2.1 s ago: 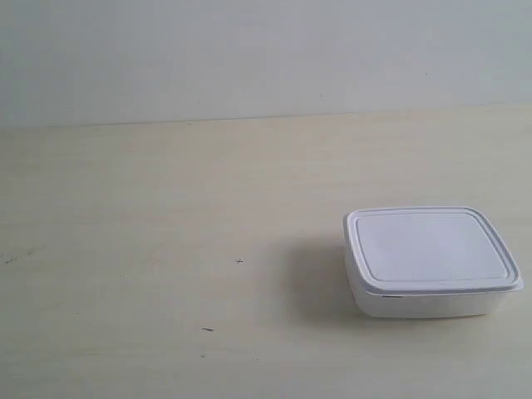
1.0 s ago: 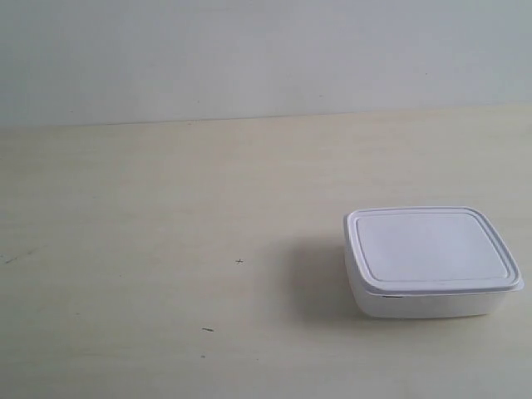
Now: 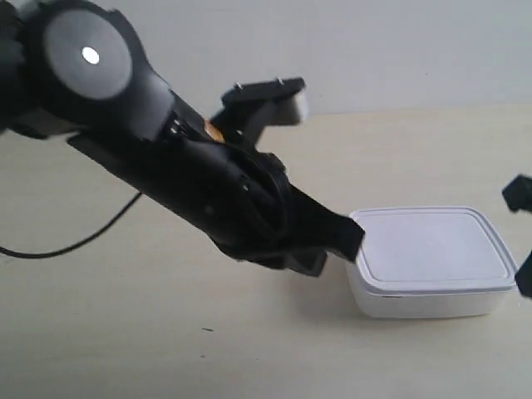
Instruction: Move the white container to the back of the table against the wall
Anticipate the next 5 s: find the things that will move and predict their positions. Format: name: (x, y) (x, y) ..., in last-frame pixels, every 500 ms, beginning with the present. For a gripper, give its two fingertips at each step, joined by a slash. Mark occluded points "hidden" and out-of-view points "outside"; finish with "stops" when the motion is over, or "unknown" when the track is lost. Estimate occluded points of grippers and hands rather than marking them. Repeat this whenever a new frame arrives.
white lidded container: (431, 261) (431, 261) (431, 261) (426, 257) (416, 242) (404, 218) (392, 191) (384, 172) (378, 162) (372, 152) (367, 143)
robot's left gripper: (319, 262)/(321, 263) (405, 362)/(407, 363) (438, 360)/(441, 360) (440, 343)/(442, 344) (404, 314)/(406, 314) (370, 275)/(372, 275) (358, 224)/(359, 224) (339, 200)/(340, 200) (345, 186)/(347, 186) (338, 175)/(339, 175) (334, 155)/(335, 154)
robot's right gripper: (519, 281)/(519, 281) (515, 332)/(516, 332) (502, 340)/(503, 340) (491, 311)/(492, 312) (478, 295)/(479, 295) (457, 268)/(458, 268) (433, 230)/(434, 231) (406, 206)/(406, 206) (382, 182)/(382, 183) (372, 170)/(373, 171) (366, 166)/(366, 166)

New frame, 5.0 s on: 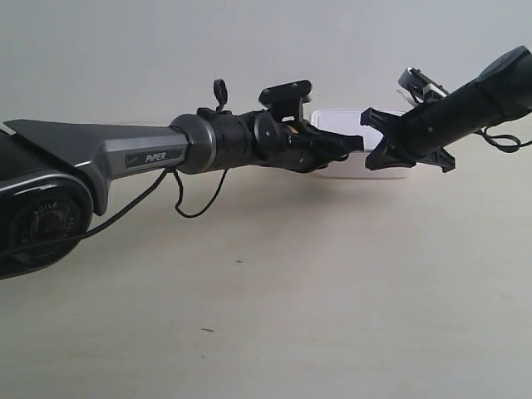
white lidded container: (367, 143) (366, 139) (365, 135) (365, 131) (363, 128) (361, 120) (362, 116) stops
robot's left gripper: (334, 155)/(335, 154) (333, 153)/(334, 153) (325, 161)/(326, 161) (331, 166)/(332, 166) (331, 167)/(332, 167) (324, 163)/(326, 163) (320, 160)/(322, 160) (322, 169)/(323, 169) (327, 153)/(328, 153) (304, 109)/(306, 109) (74, 70)/(76, 70)
robot's right gripper: (366, 166)/(366, 166) (373, 156)/(373, 156) (373, 149)/(373, 149) (365, 146)/(365, 146) (361, 149)/(361, 149) (361, 143)/(362, 144) (368, 134)/(369, 134) (369, 144)/(369, 144) (407, 147)/(408, 148) (488, 73)/(489, 73) outside

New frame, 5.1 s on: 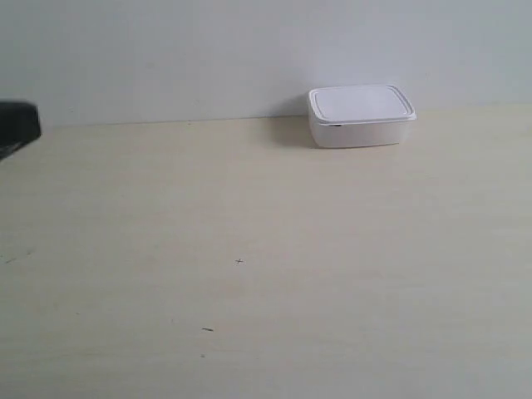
robot's left gripper: (38, 118)/(40, 119) outside outside outside outside outside outside outside outside outside outside

